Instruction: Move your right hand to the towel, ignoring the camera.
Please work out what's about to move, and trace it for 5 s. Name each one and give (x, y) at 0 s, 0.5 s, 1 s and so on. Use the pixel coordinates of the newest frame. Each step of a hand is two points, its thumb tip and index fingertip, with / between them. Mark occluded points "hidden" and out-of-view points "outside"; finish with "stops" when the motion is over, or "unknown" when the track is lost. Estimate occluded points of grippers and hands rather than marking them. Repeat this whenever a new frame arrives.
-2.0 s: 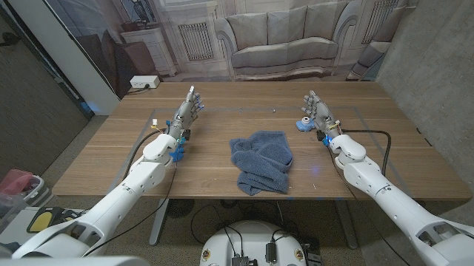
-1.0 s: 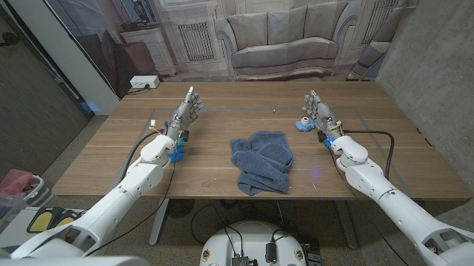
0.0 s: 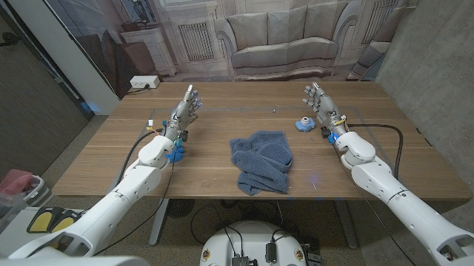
right robot hand: (319, 89)/(315, 83) (318, 88)/(314, 81) (316, 87)/(312, 79) (313, 84)/(307, 77) (310, 83)/(304, 75) (308, 83)/(302, 76) (305, 83)/(298, 76) (301, 83)/(293, 76) (298, 84)/(288, 77) (294, 85)/(284, 77) (289, 86)/(280, 79)

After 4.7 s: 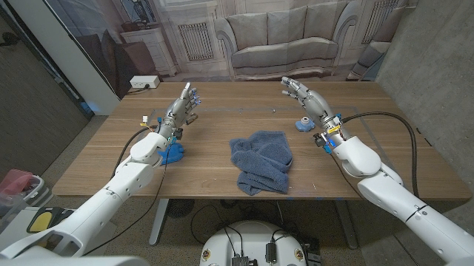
right robot hand: (292, 85)/(283, 78) (287, 87)/(278, 80) (281, 90)/(274, 82) (276, 92)/(270, 83) (271, 96)/(265, 85) (267, 99)/(261, 87) (263, 104)/(260, 89) (260, 108)/(258, 91) (257, 112)/(256, 93) (253, 115)/(253, 95) (250, 120)/(250, 99)

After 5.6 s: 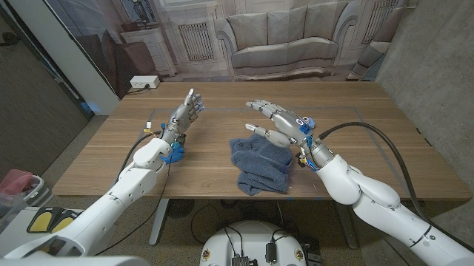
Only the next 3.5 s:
right robot hand: (246, 126)/(247, 103) (245, 131)/(244, 108) (244, 133)/(244, 111) (245, 136)/(244, 115) (244, 139)/(244, 120) (243, 143)/(243, 124) (241, 147)/(242, 128) (241, 149)/(241, 131)

